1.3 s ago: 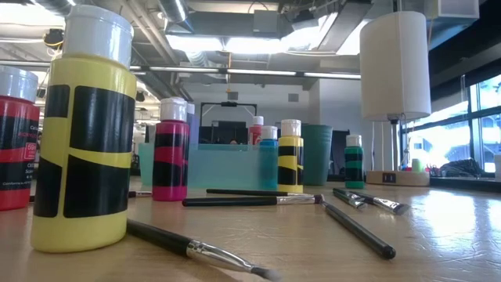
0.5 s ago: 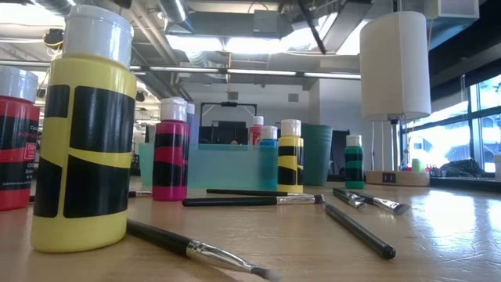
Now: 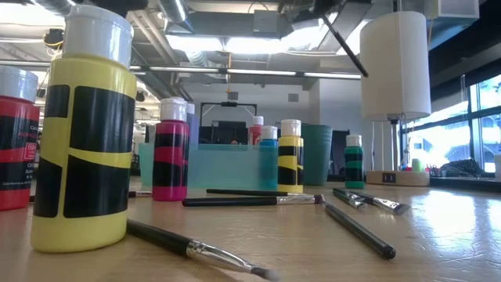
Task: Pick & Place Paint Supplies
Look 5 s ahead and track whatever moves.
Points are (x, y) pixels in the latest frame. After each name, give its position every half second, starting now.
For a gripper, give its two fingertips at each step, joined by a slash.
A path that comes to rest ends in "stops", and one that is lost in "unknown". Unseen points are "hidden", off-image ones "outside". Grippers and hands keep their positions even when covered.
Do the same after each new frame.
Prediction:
black paintbrush: (339, 38) (331, 35) (323, 31) (315, 27) (312, 57) (313, 94) (314, 129) (312, 150) hidden hidden hidden
robot's left gripper: (147, 7)/outside (148, 12)/(140, 4) (147, 16)/(139, 7) (148, 12)/(141, 2) (148, 16)/(140, 8) (169, 3)/outside (172, 1)/outside (172, 4)/outside (171, 6)/outside outside outside
robot's right gripper: (316, 18)/(317, 18) outside (369, 4)/(369, 5) outside (312, 40)/(313, 40) (308, 71)/(309, 71) (309, 100)/(310, 100) (301, 97)/(309, 101) (288, 60)/(296, 65) outside outside

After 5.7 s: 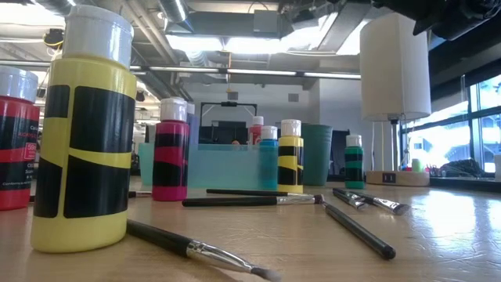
robot's left gripper: outside outside outside outside (96, 6)/outside (84, 3)/outside (58, 36)/(63, 22) (60, 55)/(62, 50) (61, 57)/(55, 49) (54, 57)/(48, 47) (22, 52)/(32, 45)

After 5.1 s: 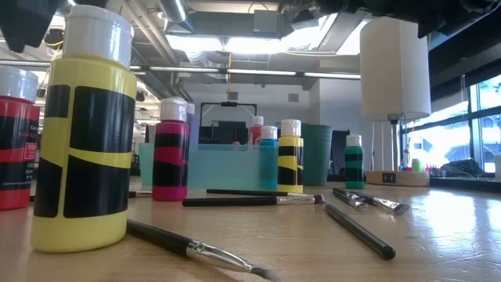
robot's left gripper: (13, 50)/(28, 46) outside outside outside outside outside outside outside outside outside/(5, 62) outside

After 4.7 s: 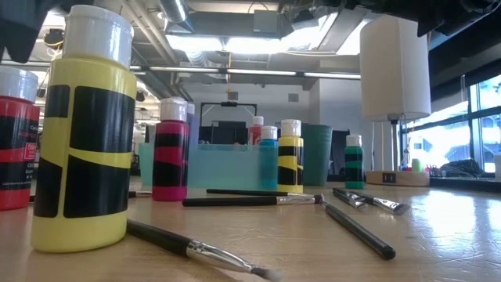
dark yellow paint bottle: hidden hidden hidden hidden hidden hidden hidden hidden hidden (159, 76) (171, 108)
robot's left gripper: outside/(16, 62) outside outside outside outside outside outside outside/(5, 83) (111, 45)/(117, 41) (156, 73)/(162, 72) (171, 100)/(174, 99)

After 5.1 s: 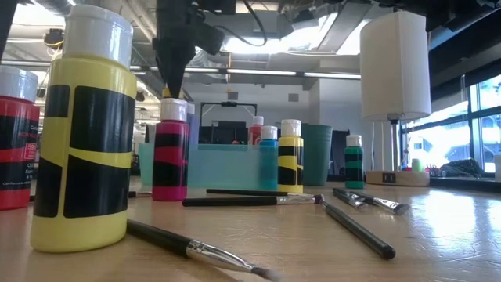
dark yellow paint bottle: (171, 109) (163, 121) (160, 131) (163, 135) hidden hidden hidden hidden hidden hidden hidden
robot's left gripper: (172, 100)/(173, 99) (162, 103)/(170, 103) (160, 126)/(169, 127) (158, 142)/(167, 143) (157, 151)/(167, 151) (158, 145)/(169, 145) (148, 127)/(160, 124) (73, 88)/(79, 82) (74, 99)/(60, 94) (32, 147)/(4, 148) (18, 160)/outside

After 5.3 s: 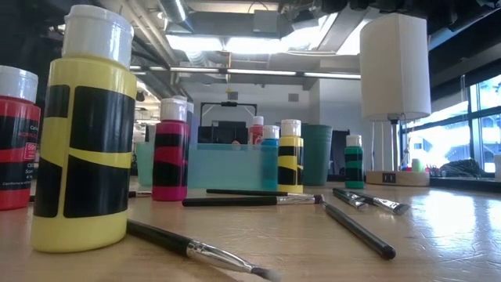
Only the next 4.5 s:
robot's left gripper: (22, 160)/outside (2, 180)/outside (20, 177)/outside (27, 176)/(4, 181) (19, 180)/outside (11, 189)/outside (10, 190)/outside (10, 191)/(7, 191) (20, 190)/(19, 190) (39, 176)/(39, 176)

